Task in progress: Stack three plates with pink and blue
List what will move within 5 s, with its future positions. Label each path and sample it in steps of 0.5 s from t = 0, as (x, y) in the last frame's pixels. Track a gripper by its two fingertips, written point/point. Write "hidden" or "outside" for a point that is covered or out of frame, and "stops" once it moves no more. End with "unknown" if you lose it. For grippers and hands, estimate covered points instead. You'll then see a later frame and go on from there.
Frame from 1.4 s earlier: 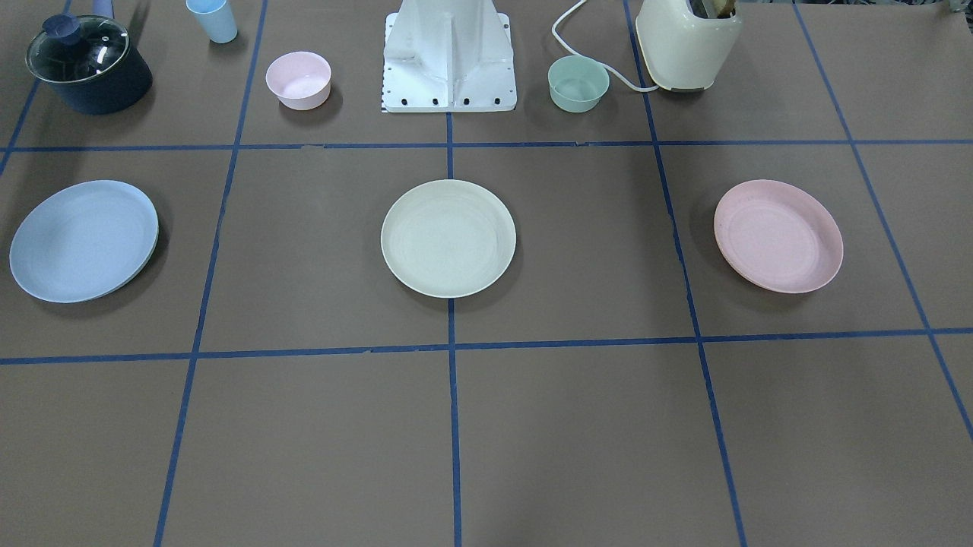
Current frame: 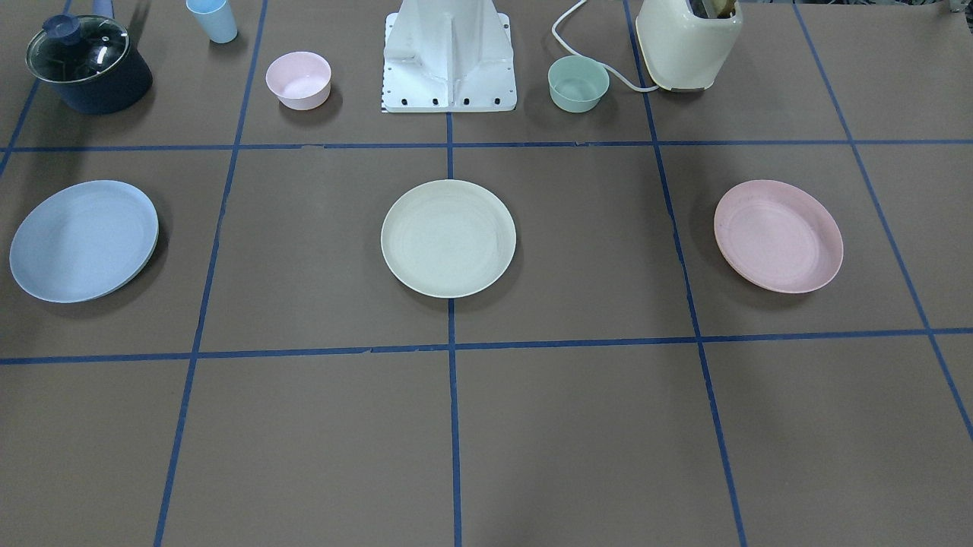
pink plate: (778, 236) (778, 236) (778, 236) (778, 236) (761, 234) (742, 232) (722, 230) (611, 242) (522, 241) (462, 230) (451, 234)
robot's left gripper: outside outside (956, 237)/(904, 223) (885, 241)/(842, 230) (851, 244)/(827, 238) (831, 240)/(830, 240) (801, 236)/(799, 235) (692, 249)/(690, 249) (565, 230)/(563, 229) (529, 224)/(527, 224) (521, 229)/(518, 229)

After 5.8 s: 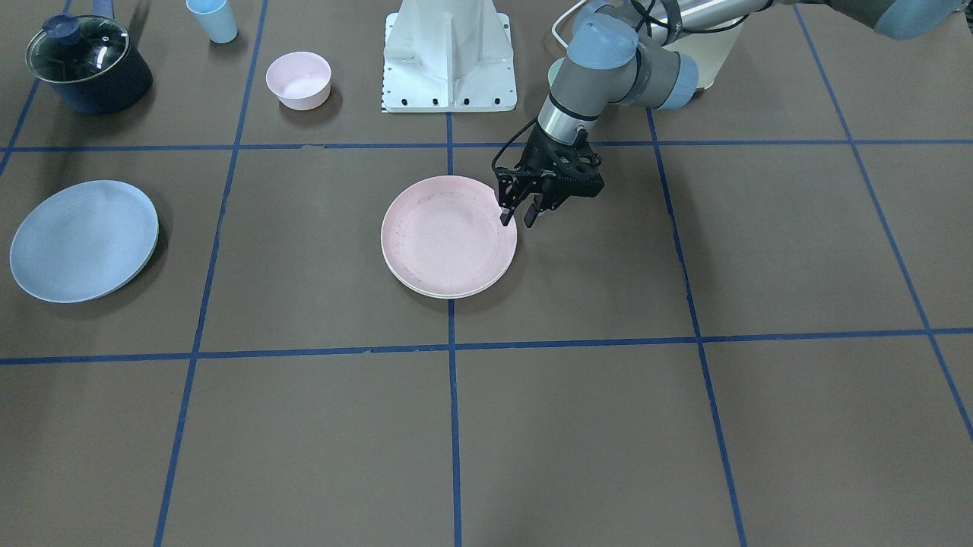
blue plate: (84, 240) (84, 240) (84, 240) (84, 240) (85, 240) (145, 246) (205, 252) (282, 248) (378, 233) (452, 221) (449, 226)
robot's left gripper: (525, 223)/(508, 222) (588, 220)/(539, 208) (688, 219)/(636, 201) (697, 219)/(644, 201) (696, 219)/(643, 201) (697, 219)/(644, 201) (781, 230)/(722, 208) outside/(903, 207) outside/(934, 205) stops
robot's right gripper: outside outside (38, 231)/outside (44, 236)/outside (35, 242)/(14, 247) (39, 249)/(36, 250) (94, 264)/(92, 265) (256, 272)/(254, 273) (375, 239)/(372, 239) (391, 226)/(388, 227) (386, 227)/(383, 228)

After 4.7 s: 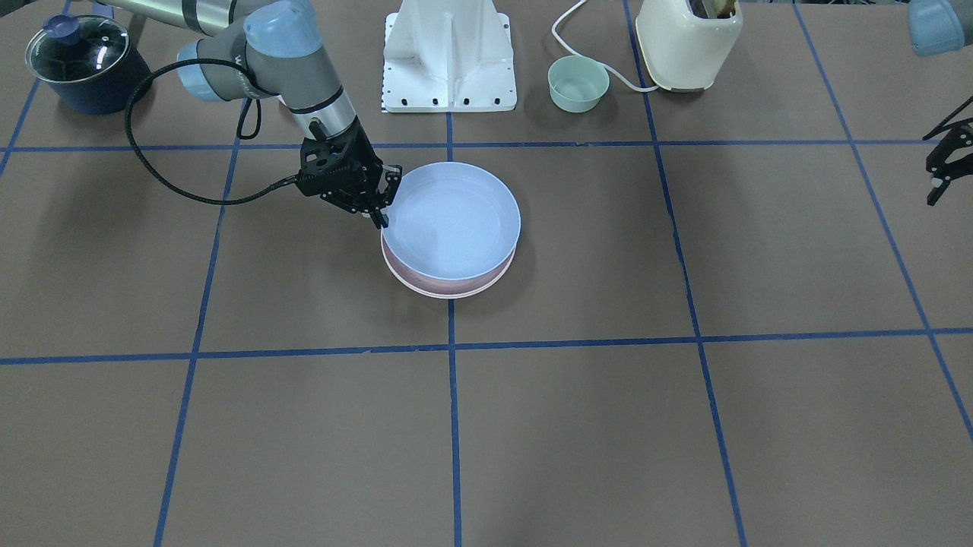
robot's left gripper: outside/(935, 204) outside/(934, 204) outside/(934, 204) outside outside outside stops
robot's right gripper: (388, 226)/(386, 227) (386, 228)/(383, 228) (393, 228)/(352, 235) (311, 252)/(248, 262) (117, 271)/(40, 293) outside outside outside stops

